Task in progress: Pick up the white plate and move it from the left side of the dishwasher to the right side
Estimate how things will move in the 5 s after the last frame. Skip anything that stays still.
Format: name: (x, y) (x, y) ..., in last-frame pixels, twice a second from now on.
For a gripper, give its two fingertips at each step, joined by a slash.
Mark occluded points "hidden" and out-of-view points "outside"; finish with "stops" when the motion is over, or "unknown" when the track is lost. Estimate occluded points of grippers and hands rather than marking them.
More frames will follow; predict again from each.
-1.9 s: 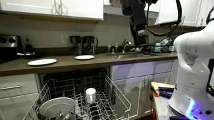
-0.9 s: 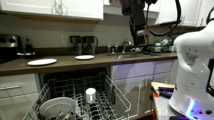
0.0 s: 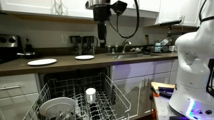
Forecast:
gripper: (105, 45)/(103, 48) (84, 49)/(81, 53) (71, 60)/(69, 64) (64, 72)/(63, 77) (63, 79)/(63, 85) (61, 83)/(61, 90) (61, 86)/(62, 93) (63, 92)/(64, 100) (62, 91)/(62, 100) (59, 93)/(58, 103) (58, 93)/(57, 104)

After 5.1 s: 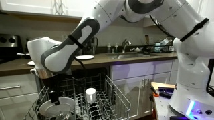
white plate: (58, 108) (58, 108) (58, 107) (59, 105) (60, 104) (61, 105) stops
gripper: (58, 94)/(58, 104) (58, 95)/(57, 105) (57, 99)/(56, 104) (57, 102)/(56, 104) (58, 101)/(58, 103) (60, 98)/(59, 99) (61, 92)/(60, 94) (64, 89)/(62, 96) (64, 87)/(62, 97) (63, 90)/(62, 99) (63, 95)/(62, 100)

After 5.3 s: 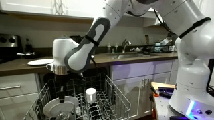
gripper: (63, 96)/(62, 102) (63, 99)/(63, 102) (62, 100)/(62, 101) (62, 99)/(62, 99) (63, 95)/(63, 95) (64, 93)/(63, 97) (65, 93)/(64, 100) (66, 95)/(66, 103) (66, 99)/(66, 104) (66, 99)/(66, 101) (65, 99)/(65, 99)

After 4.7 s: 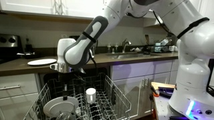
white plate: (61, 107) (61, 106) (62, 104) (64, 100) (66, 98) (68, 96) (71, 94) (73, 95) (76, 96) (79, 97) (85, 99)
gripper: (65, 99)/(65, 100) (65, 98)/(66, 99) (67, 96)/(67, 96) (68, 92)/(68, 93) (70, 89)/(70, 89) (72, 86)/(72, 86) (75, 84)/(75, 85) (78, 86)/(78, 87) (79, 87)/(79, 88) (82, 88)/(82, 88) (87, 88)/(87, 88)

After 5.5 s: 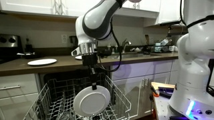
white plate: (92, 101) (93, 101) (96, 101) (99, 102) (99, 103) (98, 104) (98, 106) (99, 108) (99, 110) (99, 110) (97, 113)
gripper: (95, 89)/(95, 89) (95, 90)/(95, 90) (98, 89)/(98, 90) (101, 91)/(101, 91) (101, 92)/(101, 93) (101, 93)/(101, 94) (101, 95)/(101, 96) (101, 99)/(102, 99) (102, 100)/(102, 101) (101, 101)/(102, 102) (100, 100)/(101, 102)

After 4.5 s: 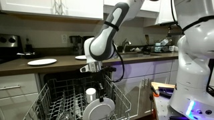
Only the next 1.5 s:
gripper: (102, 101)/(102, 102) (100, 101)/(101, 102) (98, 98)/(101, 102) (95, 92)/(99, 97)

